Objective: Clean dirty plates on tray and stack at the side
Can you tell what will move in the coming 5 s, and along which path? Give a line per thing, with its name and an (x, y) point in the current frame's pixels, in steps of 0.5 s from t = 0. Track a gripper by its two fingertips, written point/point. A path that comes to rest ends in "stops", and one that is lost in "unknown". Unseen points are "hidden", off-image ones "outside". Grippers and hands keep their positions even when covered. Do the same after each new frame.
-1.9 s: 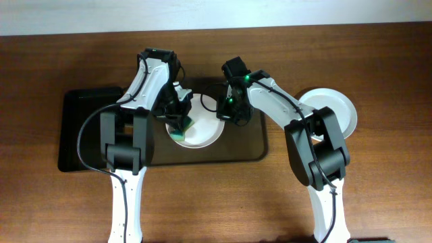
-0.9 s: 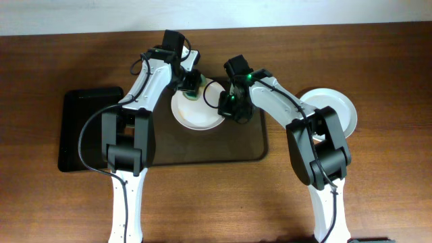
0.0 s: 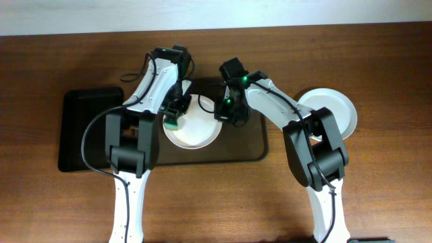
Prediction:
white plate: (192, 122) (198, 108) (194, 119) (195, 113) (195, 113) (190, 118) (233, 108) (236, 82) (213, 105) (206, 118) (207, 131)
green and yellow sponge: (173, 121) (192, 101) (176, 120) (183, 105) (170, 77) (163, 74) (162, 75) (163, 80) (185, 85) (209, 99) (197, 105)
robot's left gripper: (174, 117)/(174, 117) (193, 98)/(193, 98) (171, 120)/(171, 120) (185, 106)/(185, 106) (173, 80)/(173, 80) (164, 74)/(164, 74) (163, 75)/(163, 75) (164, 80)/(164, 80) (182, 83)/(182, 83) (213, 97)/(213, 97) (201, 105)/(201, 105)
robot's right gripper: (220, 120)/(220, 120) (223, 117)/(224, 117) (220, 119)/(220, 119) (222, 119)/(222, 119) (222, 119)/(222, 119) (218, 122)/(218, 122) (260, 100)/(260, 100) (254, 83)/(254, 83) (237, 106)/(237, 105) (234, 105)/(234, 105) (232, 101)/(235, 101)

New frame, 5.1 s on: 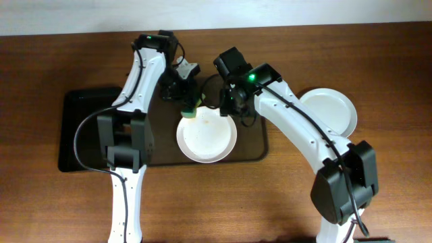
white plate: (207, 134) (206, 134) (204, 132) (202, 130) (208, 123) (234, 98) (239, 88) (269, 90) (322, 98) (326, 112) (325, 113)
green and yellow sponge: (192, 106) (190, 109) (183, 105) (177, 101) (166, 87) (165, 85) (165, 85) (165, 85) (165, 85) (153, 78) (130, 78)
robot's left gripper: (195, 105)/(195, 105) (191, 109)/(191, 109) (201, 112)/(201, 112) (194, 116)/(194, 116) (166, 82)/(166, 82) (167, 81)/(167, 81) (167, 81)/(167, 81) (167, 81)/(167, 81) (167, 81)/(167, 81) (167, 83)/(167, 83) (110, 75)/(110, 75)
robot's right gripper: (226, 109)/(242, 108) (228, 138)/(238, 140) (230, 134)/(230, 135) (229, 135)/(229, 135) (236, 130)/(236, 130) (260, 95)/(260, 95) (258, 90)/(258, 90) (265, 100)/(265, 100) (367, 121)/(367, 121) (339, 131)/(353, 143) (313, 85)/(338, 96)

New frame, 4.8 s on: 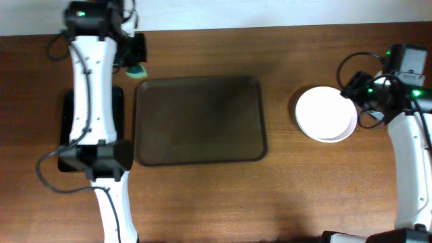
green and yellow sponge: (136, 68) (122, 93) (107, 117) stops
robot's left gripper: (141, 64)/(141, 64) (102, 108)/(102, 108) (84, 114)/(115, 104) (54, 79)/(93, 67) (55, 79)/(93, 67) (55, 80)/(94, 67) (55, 80)/(94, 67) (66, 70)/(106, 62) (94, 143)/(134, 139) (101, 156)/(138, 152) (102, 157)/(139, 153)
robot's right gripper: (347, 88)/(368, 102) (297, 87)/(322, 96) (297, 92)/(324, 100) (356, 86)/(404, 100) (351, 91)/(396, 102) (317, 139)/(351, 143) (309, 144)/(341, 147) stops

